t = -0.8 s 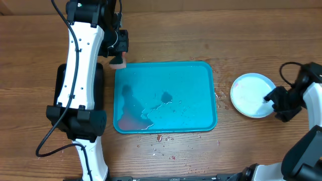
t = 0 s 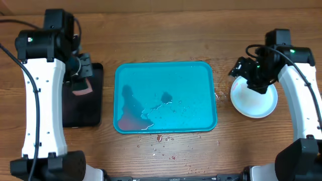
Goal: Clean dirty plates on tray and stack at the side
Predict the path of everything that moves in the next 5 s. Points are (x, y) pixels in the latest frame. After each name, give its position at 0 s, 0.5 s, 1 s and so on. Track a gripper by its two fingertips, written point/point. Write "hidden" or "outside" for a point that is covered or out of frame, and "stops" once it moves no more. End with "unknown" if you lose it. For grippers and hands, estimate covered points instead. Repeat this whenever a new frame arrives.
green and pink sponge: (81, 86) (78, 92) (82, 94) (85, 95) stops
robot's left gripper: (82, 78)/(82, 78) (77, 86)/(77, 86) (80, 96)/(89, 93) (56, 76)/(82, 68) (33, 57)/(66, 48) stops
robot's right gripper: (227, 75)/(246, 84) (218, 75)/(238, 83) (219, 76)/(240, 84) (220, 78)/(241, 85) (240, 73)/(271, 79) (249, 84)/(283, 88) (242, 71)/(274, 70) (230, 100)/(256, 95) (227, 105)/(252, 101) stops

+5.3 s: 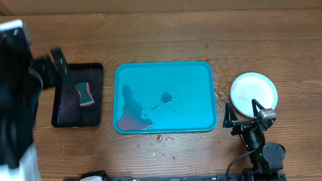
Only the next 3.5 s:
robot's left gripper: (21, 66)/(61, 56) (48, 94)/(84, 89) (74, 103)/(105, 102) (81, 106)/(109, 107) stops

